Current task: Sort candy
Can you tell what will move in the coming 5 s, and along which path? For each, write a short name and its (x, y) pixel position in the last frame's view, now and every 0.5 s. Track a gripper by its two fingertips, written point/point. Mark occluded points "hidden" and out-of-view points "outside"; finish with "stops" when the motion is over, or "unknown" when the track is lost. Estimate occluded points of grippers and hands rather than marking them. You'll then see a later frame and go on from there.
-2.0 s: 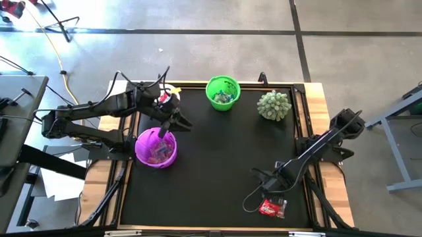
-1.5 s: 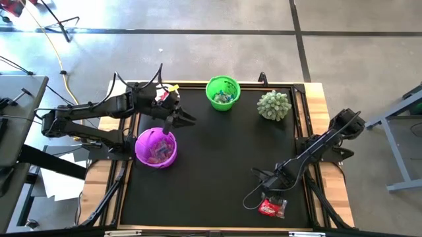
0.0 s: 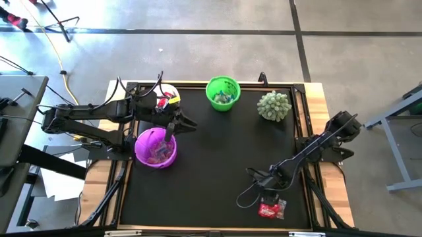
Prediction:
green candy in clear wrapper: (270, 199) (269, 194) (241, 142) (225, 110) (220, 106) (217, 109) hidden (233, 138) stops
left gripper: (196, 130)/(198, 125) (196, 130)/(198, 125) (202, 127)/(204, 121) (212, 123)/(213, 116) (215, 121)/(216, 115) (215, 119)/(216, 116) (215, 121)/(215, 119) (211, 131)/(211, 128) (205, 140)/(207, 134) (204, 143)/(206, 135) (203, 145)/(206, 135)
right gripper: (268, 202)/(271, 203) (267, 196)/(270, 197) (240, 141)/(242, 139) (224, 107)/(225, 105) (217, 105)/(219, 103) (212, 108)/(214, 106) (208, 113)/(212, 107) (214, 123)/(219, 117) (234, 145)/(234, 133) (234, 145)/(233, 134) (231, 143)/(231, 137)

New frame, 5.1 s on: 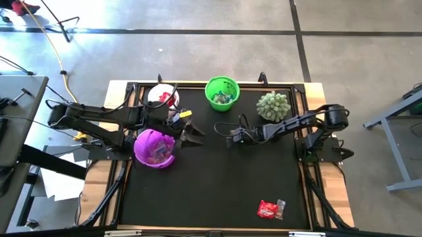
green candy in clear wrapper: (230, 140) (231, 139) (232, 136) (230, 125) (228, 126) (226, 124) (226, 122) (225, 122) (224, 121) (204, 117) (163, 128)
left gripper: (203, 145)/(206, 136) (202, 146)/(204, 137) (202, 144)/(205, 135) (205, 135)/(207, 126) (211, 127)/(213, 115) (220, 128)/(223, 116) (224, 128)/(226, 119) (224, 126)/(225, 120) (223, 123)/(224, 120) (204, 119)/(204, 117) (162, 131)/(162, 128)
right gripper: (230, 143)/(230, 138) (230, 142)/(230, 139) (230, 140)/(231, 137) (228, 130)/(229, 128) (226, 132)/(226, 130) (224, 130)/(225, 128) (224, 127)/(224, 125) (224, 126)/(225, 122) (224, 125)/(226, 118) (223, 127)/(225, 118) (228, 136)/(232, 130)

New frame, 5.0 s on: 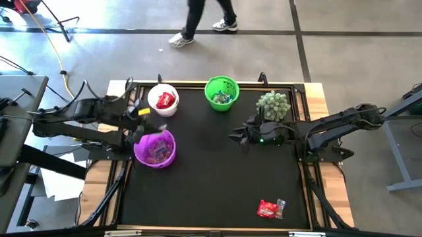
green candy in clear wrapper: (163, 128) hidden hidden hidden (159, 150) stops
red candy packet: (267, 209) (267, 209) (267, 209) (267, 209) (266, 209) (263, 207) (256, 207) (255, 207) (255, 209) (257, 213) (246, 201)
left gripper: (162, 131)/(162, 128) (162, 138)/(163, 135) (161, 145)/(164, 142) (164, 150)/(168, 145) (185, 145)/(187, 137) stops
right gripper: (228, 136)/(232, 130) (242, 159)/(248, 156) (257, 181)/(265, 182) (268, 201)/(278, 204) (268, 209)/(278, 213) (264, 209)/(274, 212) (259, 206)/(268, 211) (256, 205)/(265, 209) (257, 207)/(263, 209) (259, 210)/(262, 211) (250, 198)/(252, 198)

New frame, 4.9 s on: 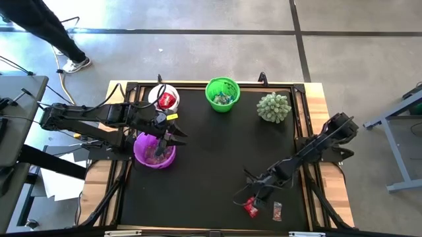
red candy packet: (251, 207) (227, 174) (205, 134) (204, 130) (204, 127) (202, 121) (201, 114) (173, 86) (161, 92) (166, 100) hidden
left gripper: (187, 144)/(189, 136) (187, 144)/(189, 136) (189, 140)/(190, 132) (196, 137)/(197, 129) (204, 134)/(204, 126) (205, 127)/(204, 121) (204, 120)/(203, 116) (176, 90)/(174, 88) (164, 101)/(162, 97) (162, 105)/(169, 99) (174, 114)/(180, 110)
right gripper: (254, 204)/(257, 205) (232, 173)/(233, 170) (210, 134)/(210, 131) (209, 131)/(210, 128) (209, 128)/(209, 125) (209, 123)/(210, 118) (209, 118)/(211, 110) (214, 111)/(219, 102) (220, 103)/(222, 94) (228, 108)/(229, 100) (245, 146)/(250, 143)

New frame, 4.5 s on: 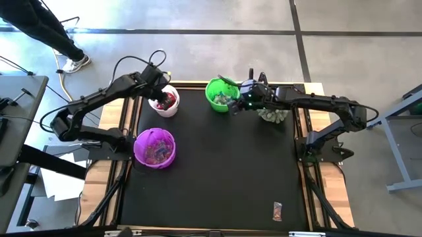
pink candy in clear wrapper: (278, 211) (278, 211) (278, 211) (278, 211) hidden hidden hidden (247, 136) (232, 112) (231, 107) (231, 103)
left gripper: (162, 105)/(169, 99) (174, 114)/(180, 110) (187, 122)/(190, 120) (195, 130)/(197, 127) (198, 133)/(200, 130) (200, 129)/(201, 126) (202, 124)/(203, 120) (208, 109)/(208, 104) (213, 98)/(213, 92) (224, 98)/(223, 92) (228, 102)/(228, 96)
right gripper: (228, 108)/(229, 100) (245, 146)/(250, 143) (262, 184)/(270, 186) (270, 207)/(279, 207) (274, 214)/(280, 214) (269, 199)/(273, 198) (260, 174)/(262, 172) (246, 137)/(247, 134) (231, 113)/(232, 111) (229, 108)/(230, 106) (228, 104)/(229, 102)

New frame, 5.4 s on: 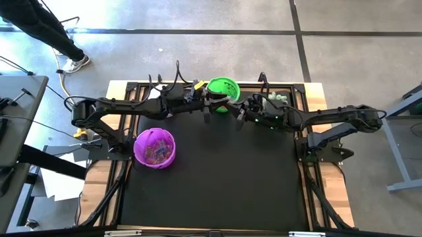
pink candy in clear wrapper: (228, 103) (228, 102) (228, 102) (228, 101) (227, 100) (227, 99) (226, 97) (226, 97) (226, 97) (224, 91) (223, 87)
left gripper: (228, 101)/(228, 95) (228, 101)/(228, 96) (228, 101)/(228, 96) (228, 101)/(228, 97) (228, 102)/(228, 98) (228, 103)/(228, 99) (227, 103)/(227, 100) (227, 103)/(227, 100) (227, 103)/(227, 100) (224, 97)/(224, 95) (222, 93)/(222, 91)
right gripper: (225, 105)/(226, 103) (225, 104)/(226, 102) (224, 104)/(226, 102) (224, 103)/(225, 101) (224, 102)/(225, 100) (224, 101)/(225, 99) (224, 100)/(225, 98) (224, 100)/(225, 98) (223, 102)/(228, 97) (228, 99)/(233, 94) (231, 97)/(238, 92)

